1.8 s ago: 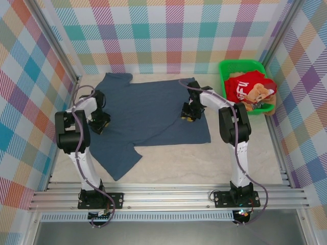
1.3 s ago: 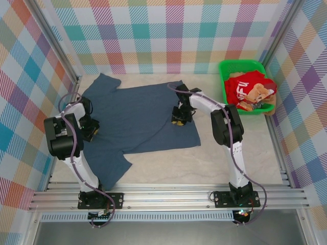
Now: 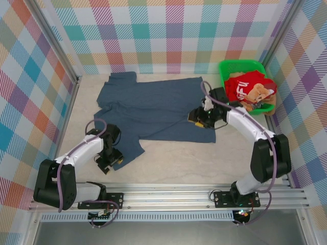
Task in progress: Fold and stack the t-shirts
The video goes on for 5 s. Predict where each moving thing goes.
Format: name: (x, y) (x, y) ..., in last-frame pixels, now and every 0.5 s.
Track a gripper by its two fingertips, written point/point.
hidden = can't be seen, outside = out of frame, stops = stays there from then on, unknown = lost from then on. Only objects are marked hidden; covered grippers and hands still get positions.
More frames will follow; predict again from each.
dark blue t-shirt: (150, 113) (150, 113) (149, 114) (149, 114) (149, 114) (149, 114) (150, 116) (152, 119) (153, 120) (152, 117) (152, 113)
robot's left gripper: (109, 170)/(118, 163) (114, 170)/(120, 165) (116, 165)/(116, 164) (113, 164)/(113, 164) (113, 164)/(113, 164) (113, 163)/(113, 163) (108, 163)/(108, 163) (104, 166)/(104, 165) (115, 131)/(115, 131) (111, 116)/(111, 116) (112, 112)/(112, 112)
robot's right gripper: (189, 120)/(196, 123) (186, 130)/(191, 133) (199, 132)/(205, 136) (212, 138)/(218, 142) (213, 137)/(217, 140) (212, 139)/(217, 142) (214, 142)/(214, 142) (217, 151)/(217, 151) (214, 138)/(214, 138) (214, 128)/(214, 128) (214, 126)/(214, 126)

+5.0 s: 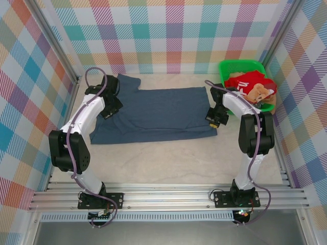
robot's left gripper: (112, 112)/(112, 112) (110, 108)/(110, 108) (109, 110)/(109, 110) (109, 111)/(109, 111) (117, 103)/(118, 102) (114, 117)/(121, 112) (122, 126)/(125, 123) (127, 117)/(127, 117) (136, 105)/(136, 105) (142, 108)/(150, 106) (127, 107)/(129, 106)
robot's right gripper: (214, 126)/(214, 126) (214, 123)/(214, 123) (212, 121)/(212, 121) (208, 117)/(214, 119) (209, 113)/(215, 116) (202, 119)/(208, 122) (187, 118)/(192, 121) (188, 118)/(193, 121) (190, 119)/(195, 122) (191, 120)/(196, 123) (193, 121)/(196, 123)

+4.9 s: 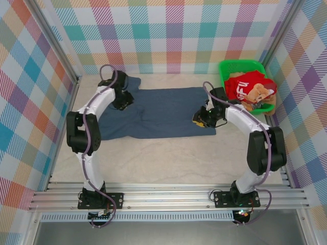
dark blue t-shirt: (153, 110) (154, 109) (154, 109) (154, 109) (153, 109) (150, 112) (149, 121) (149, 122) (152, 129) (151, 139) (151, 139)
robot's left gripper: (127, 107)/(130, 105) (140, 111)/(143, 109) (122, 118)/(129, 113) (103, 135)/(108, 129) (103, 132)/(107, 128) (95, 137)/(98, 133) (93, 152)/(98, 148) (106, 141)/(111, 136) (112, 146)/(117, 142) (110, 160)/(115, 157) (109, 120)/(117, 114)
robot's right gripper: (194, 121)/(197, 123) (199, 118)/(201, 119) (207, 117)/(208, 117) (211, 115)/(212, 115) (207, 114)/(210, 115) (207, 133)/(210, 134) (211, 143)/(215, 144) (202, 133)/(207, 135) (202, 142)/(206, 143) (210, 160)/(214, 161) (204, 124)/(210, 127)

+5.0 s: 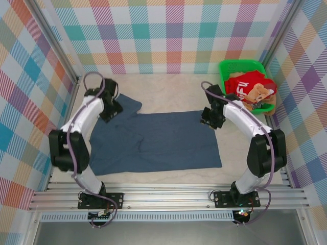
dark blue t-shirt: (151, 139) (151, 139) (151, 139) (151, 139) (151, 139) (151, 138) (151, 137) (151, 137) (151, 137) (152, 143) (153, 148)
robot's left gripper: (109, 119)/(117, 113) (116, 92)/(122, 88) (117, 94)/(121, 90) (119, 95)/(122, 93) (121, 95)/(121, 95) (121, 84)/(121, 84) (121, 86)/(121, 86) (122, 87)/(122, 87) (118, 85)/(118, 85) (103, 114)/(103, 114) (95, 139)/(95, 139)
robot's right gripper: (204, 123)/(210, 126) (199, 105)/(205, 108) (198, 103)/(204, 106) (200, 105)/(206, 108) (202, 102)/(210, 105) (204, 107)/(211, 109) (206, 110)/(211, 112) (209, 111)/(209, 111) (210, 107)/(210, 107) (212, 116)/(212, 116) (215, 130)/(215, 130)

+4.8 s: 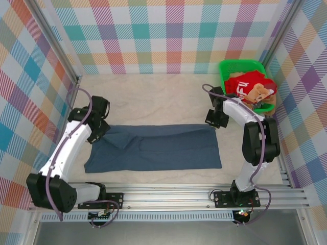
robot's left gripper: (97, 134)/(97, 134) (93, 141)/(94, 141) (91, 152)/(91, 152) (93, 160)/(93, 160) (92, 159)/(92, 159) (95, 164)/(95, 164) (96, 164)/(96, 163) (98, 164)/(98, 164) (99, 156)/(99, 156) (101, 154)/(101, 154) (101, 163)/(102, 162)
robot's right gripper: (214, 126)/(214, 126) (216, 131)/(216, 131) (218, 138)/(218, 138) (218, 142)/(218, 142) (219, 140)/(219, 140) (218, 141)/(223, 142) (217, 143)/(218, 143) (217, 147)/(218, 147) (216, 145)/(217, 145) stops

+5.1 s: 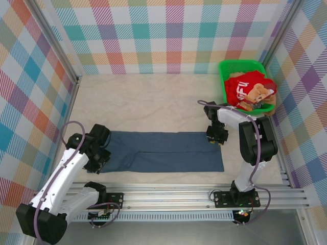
dark blue t-shirt: (154, 152) (154, 152) (155, 142) (155, 132) stops
robot's left gripper: (100, 169)/(104, 163) (113, 140)/(115, 138) (111, 134)/(112, 132) (108, 121)/(113, 117) (105, 132)/(109, 129) (100, 131)/(106, 128) (102, 130)/(106, 128) (102, 130)/(106, 127) (105, 136)/(110, 133) (107, 134)/(109, 133) (106, 131)/(108, 130)
robot's right gripper: (214, 143)/(219, 144) (201, 137)/(205, 138) (198, 132)/(202, 133) (196, 118)/(202, 120) (181, 122)/(187, 124) (179, 122)/(186, 125) (179, 125)/(186, 128) stops

